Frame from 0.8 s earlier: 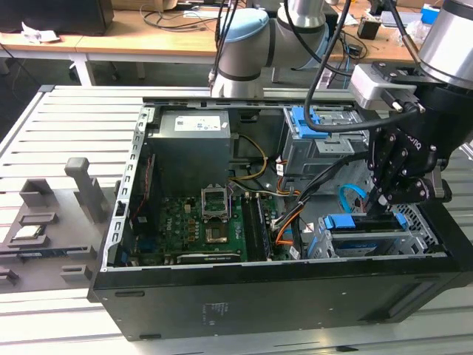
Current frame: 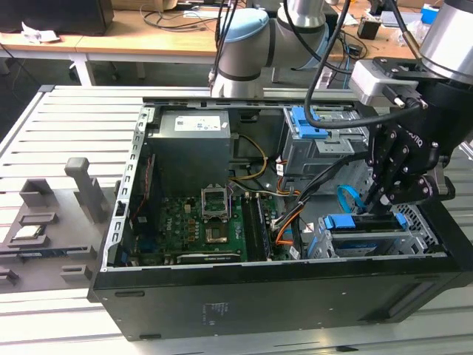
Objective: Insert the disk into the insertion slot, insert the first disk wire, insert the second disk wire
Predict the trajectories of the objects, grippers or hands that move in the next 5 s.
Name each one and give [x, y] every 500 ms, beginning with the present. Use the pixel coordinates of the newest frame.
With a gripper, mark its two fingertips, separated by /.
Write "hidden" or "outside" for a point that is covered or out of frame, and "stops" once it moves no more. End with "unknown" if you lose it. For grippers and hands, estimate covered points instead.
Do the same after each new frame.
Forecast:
black robot gripper: [365, 206]/[372, 213] [361, 199]/[368, 207] [357, 192]/[364, 200] [350, 191]/[357, 199] [345, 192]/[352, 201] [344, 195]/[351, 204] [344, 197]/[352, 206] [347, 200]/[354, 209] [355, 203]/[363, 213] [360, 207]/[369, 217] [362, 209]/[370, 218]

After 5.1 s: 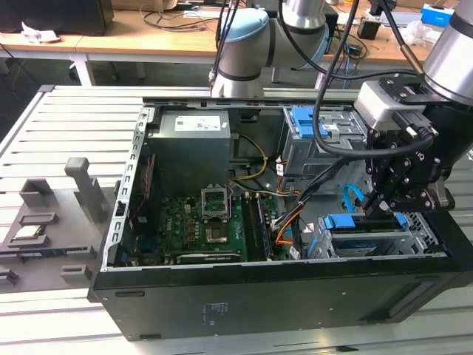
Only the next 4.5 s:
black robot gripper: [362, 209]/[370, 218] [363, 210]/[371, 219] [363, 210]/[371, 219] [363, 209]/[371, 218] [364, 210]/[372, 219] [363, 211]/[371, 220] [363, 212]/[371, 221] [367, 205]/[375, 214] [375, 193]/[383, 201] [381, 183]/[389, 191]

